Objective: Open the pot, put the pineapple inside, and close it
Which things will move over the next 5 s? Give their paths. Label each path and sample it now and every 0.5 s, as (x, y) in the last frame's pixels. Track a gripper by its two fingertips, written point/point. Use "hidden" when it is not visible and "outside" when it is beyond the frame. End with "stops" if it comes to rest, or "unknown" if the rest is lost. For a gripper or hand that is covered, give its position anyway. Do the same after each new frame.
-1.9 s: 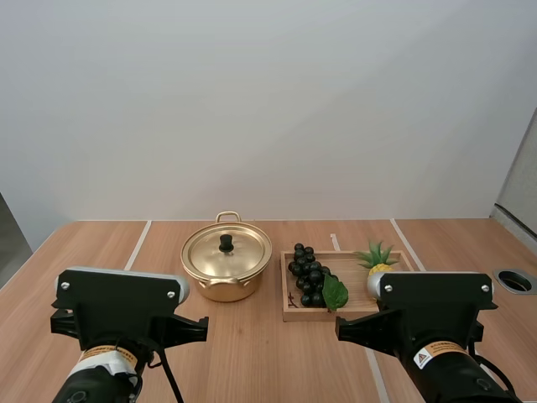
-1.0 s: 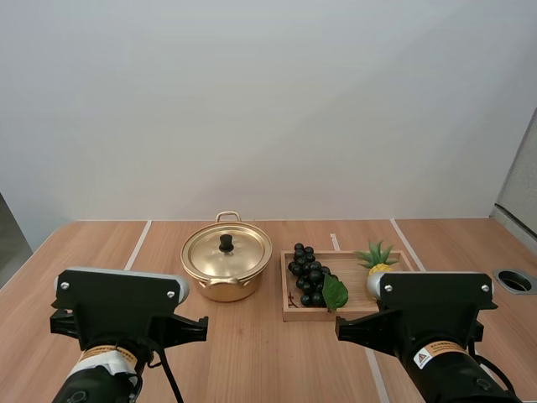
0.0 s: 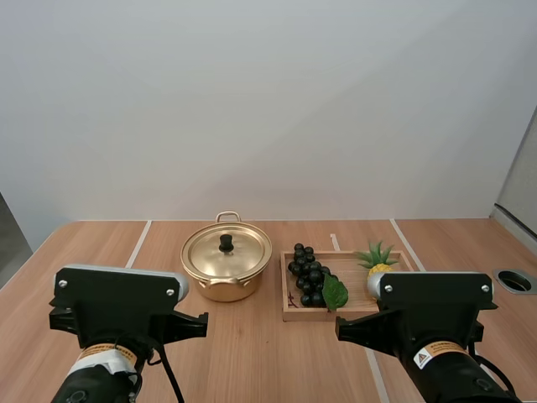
robot's left gripper: (152, 281)/(152, 281) (104, 146)/(104, 146) outside outside (151, 20)/(151, 20) (184, 136)/(184, 136) (201, 216)/(201, 216) (206, 224)/(218, 228) (216, 221)/(243, 235) (213, 227)/(240, 242) (216, 238)/(241, 251)
robot's right gripper: (385, 299)/(385, 299) (449, 145)/(449, 145) outside outside (430, 90)/(430, 90) (412, 146)/(412, 146) (400, 195)/(400, 195) (399, 198)/(400, 198) (395, 198)/(401, 197) (392, 198)/(403, 197) (390, 199)/(405, 197)

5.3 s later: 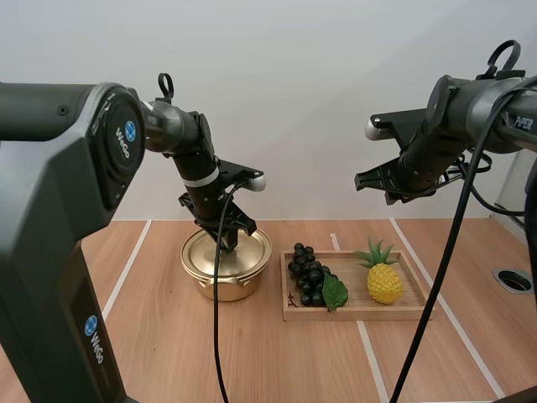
gold pot lid with black knob: (227, 249) (227, 215) (226, 171) (221, 93) (217, 61) hidden hidden hidden hidden hidden hidden
yellow toy pineapple: (382, 275) (382, 275) (382, 275) (382, 275) (382, 275) (382, 275) (384, 271) (374, 207) (319, 134) (257, 172) (248, 205)
robot's left gripper: (224, 243)/(235, 248) (225, 237)/(235, 242) (222, 156)/(233, 162) (213, 76)/(227, 84) (206, 31)/(222, 40) outside outside outside outside outside outside
robot's right gripper: (389, 199)/(404, 197) (371, 210)/(409, 207) (364, 234)/(402, 232) (362, 263)/(400, 262) (366, 284)/(404, 281) (364, 291)/(401, 288) (368, 289)/(399, 286) (375, 219)/(406, 214) (298, 129)/(328, 117) (227, 213)/(251, 198) (224, 259)/(245, 243)

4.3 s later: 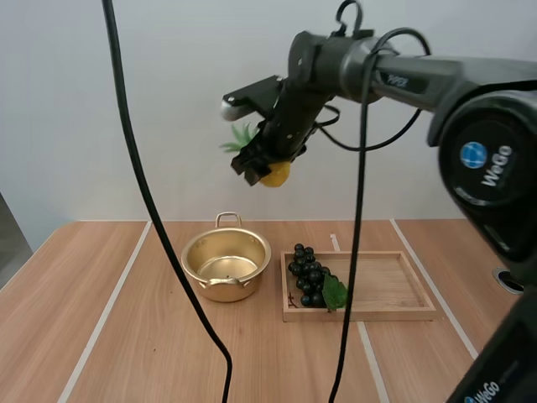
yellow toy pineapple: (260, 159) (251, 192) (243, 225) (234, 258) (232, 261) stops
robot's left gripper: outside outside outside outside outside outside outside outside outside outside (212, 55)/(227, 62)
robot's right gripper: (249, 180)/(274, 166) (223, 250)/(245, 234) (226, 272)/(247, 256) (226, 280)/(247, 264) (225, 280)/(248, 262) (223, 280)/(247, 261) (217, 233)/(242, 213) (248, 153)/(278, 131) (366, 33)/(415, 22) (411, 17)/(460, 12) (425, 36)/(425, 36)

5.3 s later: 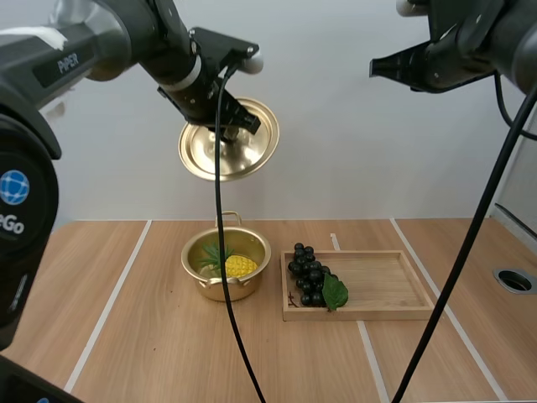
gold pot lid with black knob: (229, 139) (231, 211) (227, 234) (225, 249) stops
robot's left gripper: (223, 132)/(235, 138) (226, 203)/(237, 208) (226, 232)/(236, 237) (222, 238)/(232, 243) (223, 242)/(234, 248) (215, 232)/(242, 248) (200, 81)/(237, 101) outside outside outside (26, 54)/(26, 54)
robot's right gripper: (418, 79)/(418, 79) (408, 132)/(408, 132) (405, 144)/(405, 144) (405, 144)/(405, 144) (404, 145)/(405, 145) (404, 148)/(404, 148) (401, 161)/(401, 161) (423, 96)/(423, 96) outside outside (454, 2)/(454, 2)

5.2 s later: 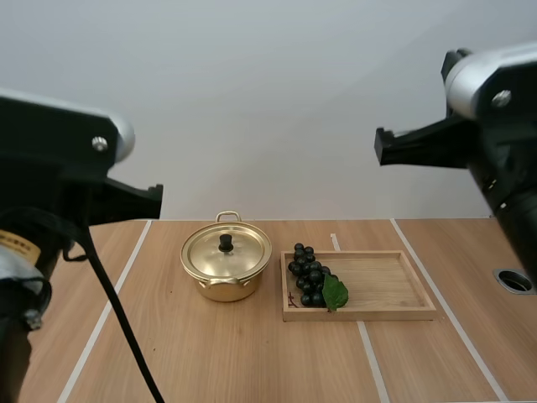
robot's left gripper: (58, 121)/(58, 121) (126, 219)/(126, 219) (133, 255)/(133, 255) (130, 268)/(130, 268) (128, 271)/(128, 271) (128, 275)/(128, 275) (129, 270)/(129, 270) (131, 270)/(131, 270) (140, 288)/(140, 288) stops
robot's right gripper: (459, 41)/(459, 41) (416, 182)/(416, 182) (381, 258)/(382, 258) (380, 288)/(380, 288) (384, 298)/(384, 298) (384, 300)/(385, 300) (380, 299)/(380, 299) stops

